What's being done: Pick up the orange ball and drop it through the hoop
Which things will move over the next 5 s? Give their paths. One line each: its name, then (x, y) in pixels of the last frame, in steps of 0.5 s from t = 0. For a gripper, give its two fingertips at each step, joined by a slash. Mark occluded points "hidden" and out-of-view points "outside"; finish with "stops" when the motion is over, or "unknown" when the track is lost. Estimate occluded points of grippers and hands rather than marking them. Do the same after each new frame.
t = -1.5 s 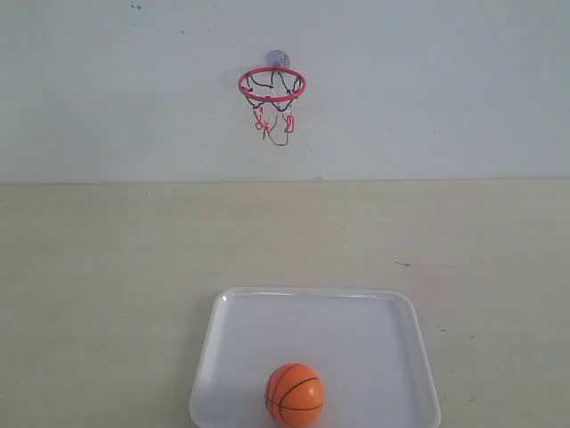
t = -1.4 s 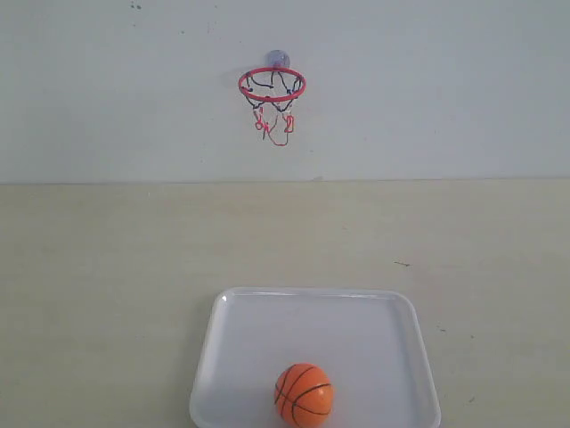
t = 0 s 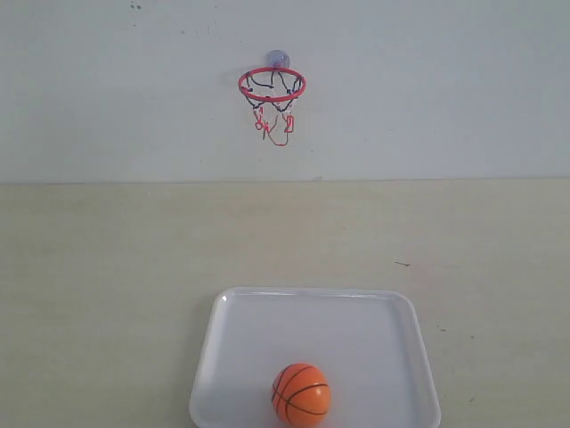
orange toy basketball: (301, 395) (301, 395) (300, 395) (300, 395) (300, 395) (300, 395) (300, 395) (300, 395) (300, 395) (303, 393) (258, 314)
robot's left gripper: outside outside (59, 211)/(62, 211) (194, 292)/(196, 300) (252, 308)/(272, 375) (295, 326)/(318, 400) (298, 345)/(320, 420) (295, 356)/outside (295, 358)/outside (299, 374)/outside (298, 352)/(313, 406)

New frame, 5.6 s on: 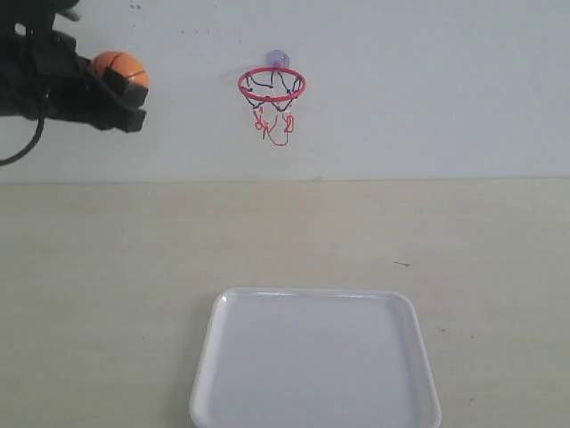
orange toy basketball: (118, 78) (178, 53) (228, 33) (243, 34) (255, 37) (269, 76) (306, 148) (361, 202) (416, 254) (464, 313) (499, 378)
robot's left gripper: (98, 66)/(145, 90) (190, 28)/(225, 44) (217, 32)/(247, 44) (232, 35)/(260, 44) (243, 51)/(270, 51) (249, 46)/(277, 48) (246, 43)/(281, 48) (206, 82)/(207, 82) (170, 113)/(171, 112) (147, 142)/(148, 140) (79, 248)/(79, 249)

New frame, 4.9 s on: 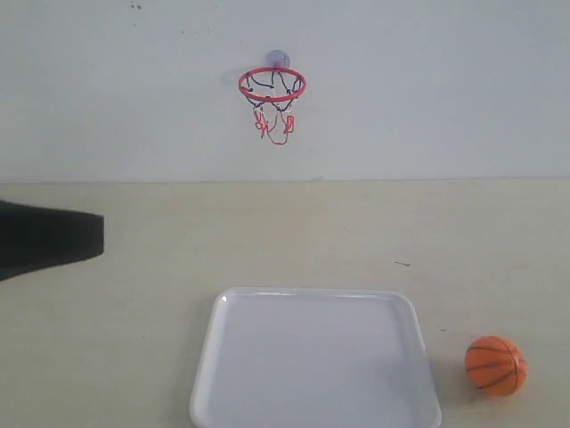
orange toy basketball: (495, 366) (517, 426) hidden hidden hidden hidden hidden hidden hidden hidden hidden
robot's left gripper: (97, 231)/(98, 231) outside outside outside outside outside outside outside outside stops

